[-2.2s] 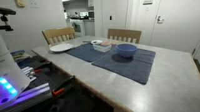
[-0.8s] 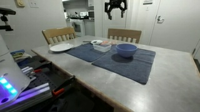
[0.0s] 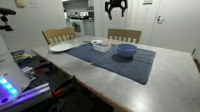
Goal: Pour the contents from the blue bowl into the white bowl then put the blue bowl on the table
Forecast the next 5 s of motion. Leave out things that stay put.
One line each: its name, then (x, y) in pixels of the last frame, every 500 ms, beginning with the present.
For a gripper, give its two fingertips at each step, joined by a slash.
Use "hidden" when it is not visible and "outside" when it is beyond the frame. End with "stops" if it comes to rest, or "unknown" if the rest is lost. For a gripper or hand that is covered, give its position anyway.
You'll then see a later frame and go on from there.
gripper: (123, 17)/(111, 18) (122, 17)/(111, 18) (130, 16)/(117, 17) (144, 14)/(129, 15) (148, 22)/(134, 20) (143, 35)/(130, 31) (141, 42)/(129, 38) (140, 49)/(128, 44) (140, 52)/(129, 48) (140, 53)/(130, 49) (138, 55)/(132, 53)

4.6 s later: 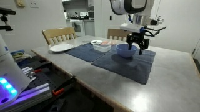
blue bowl: (127, 50) (126, 50) (126, 50) (126, 47) (125, 42) (122, 38) (117, 34) (114, 32) (111, 32) (108, 34) (107, 35)
gripper: (140, 54)/(130, 50) (137, 55)/(132, 53) (134, 52)/(133, 52) (135, 49)/(134, 49) (135, 43)/(134, 42) (133, 35)/(132, 35) (128, 32)/(127, 32) (123, 29)/(122, 29) (119, 28)/(118, 28) (114, 31)/(113, 31) (114, 30)/(114, 30)

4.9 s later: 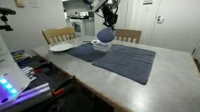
blue bowl: (106, 35) (109, 34) (111, 33) (108, 32) (104, 31) (104, 31) (105, 30) (103, 29) (104, 27) (103, 25) (102, 23)
gripper: (114, 31)/(113, 31) (117, 29)/(116, 30) (118, 27)/(118, 27) (115, 25)/(114, 25) (111, 24)/(110, 25) (110, 23)/(109, 24) (109, 22)/(109, 23) (107, 21)/(107, 22) (106, 19)/(106, 19) (105, 16)/(105, 17) (104, 14)/(103, 15)

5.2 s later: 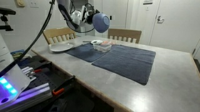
blue bowl: (101, 23) (101, 22) (101, 21) (104, 18) (109, 16) (109, 13) (114, 14) (122, 18) (128, 25) (127, 30) (123, 34)
gripper: (103, 15)/(103, 15) (102, 15)/(102, 15) (103, 13)/(103, 13) (108, 9)/(108, 10) (115, 6)/(115, 7) (119, 5)/(118, 6) (119, 8)/(118, 8) (131, 13)/(130, 13) (136, 20)/(136, 21) (133, 28)/(132, 28) (126, 32)/(126, 32)

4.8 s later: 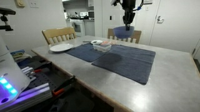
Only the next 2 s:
blue bowl: (124, 32) (122, 37) (121, 41) (120, 46) (120, 50)
gripper: (128, 30)/(128, 30) (125, 36)/(125, 36) (124, 40)/(124, 40) (124, 41)/(123, 41) (124, 41)/(122, 40)

